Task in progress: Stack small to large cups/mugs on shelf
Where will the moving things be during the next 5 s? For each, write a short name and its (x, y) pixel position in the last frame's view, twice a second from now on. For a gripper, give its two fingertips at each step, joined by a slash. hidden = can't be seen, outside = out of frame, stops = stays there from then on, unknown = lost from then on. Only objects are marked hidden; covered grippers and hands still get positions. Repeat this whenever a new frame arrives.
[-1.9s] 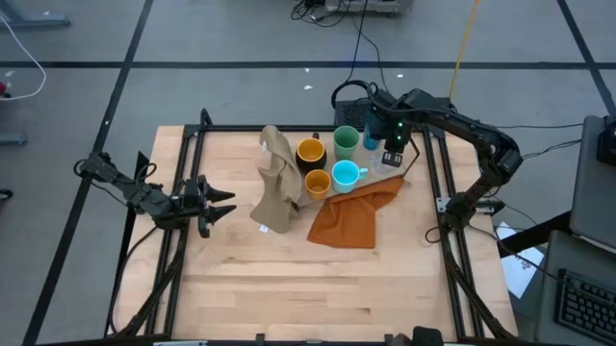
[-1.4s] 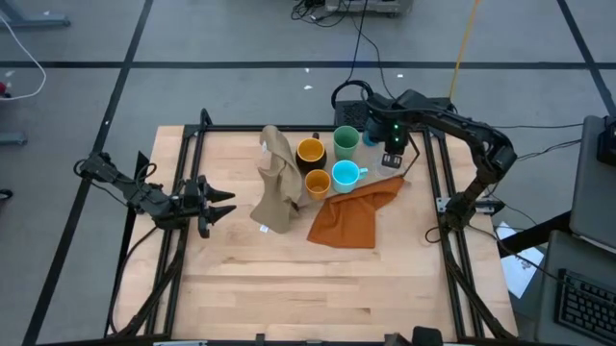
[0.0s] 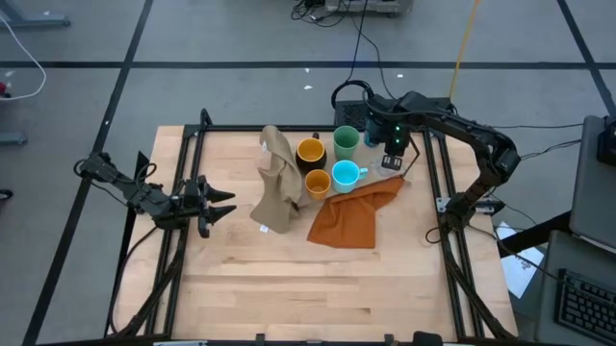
robot's right gripper: (394, 155)/(394, 155) (394, 156)/(395, 154) (393, 157)/(394, 156) (391, 158)/(392, 156) (395, 153)/(396, 151) (400, 145)/(401, 143) (464, 168)/(464, 165) (455, 195)/(454, 192) (418, 180)/(418, 178) (403, 158)/(404, 157) (399, 157)/(400, 155)

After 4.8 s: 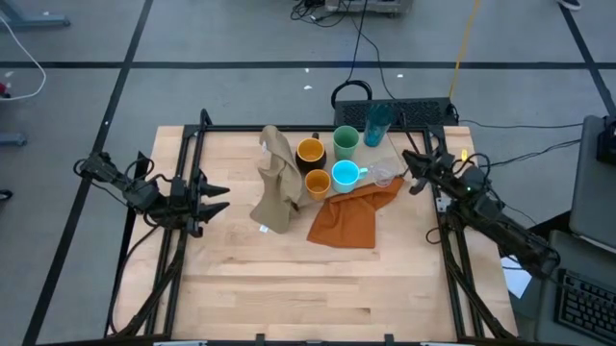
robot's left gripper: (231, 191)/(230, 204) (230, 187)/(230, 199) (230, 185)/(230, 198) (230, 185)/(231, 198) (230, 186)/(231, 198) (231, 191)/(231, 204) (247, 224)/(242, 238) (233, 210)/(230, 224) (231, 227)/(224, 241) (237, 221)/(232, 235) (242, 203)/(240, 216)
robot's right gripper: (402, 153)/(403, 152) (388, 174)/(389, 172) (384, 192)/(384, 190) stops

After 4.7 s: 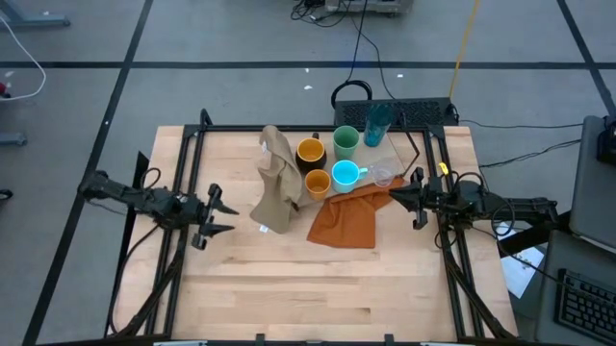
robot's left gripper: (238, 215)/(235, 228) (242, 197)/(241, 210) (243, 195)/(242, 208) (244, 195)/(243, 206) (243, 200)/(243, 200) stops
robot's right gripper: (387, 195)/(387, 193) (387, 196)/(387, 194) (386, 196)/(386, 194) (386, 196)/(386, 195) (386, 196)/(386, 196) (385, 202)/(385, 202) stops

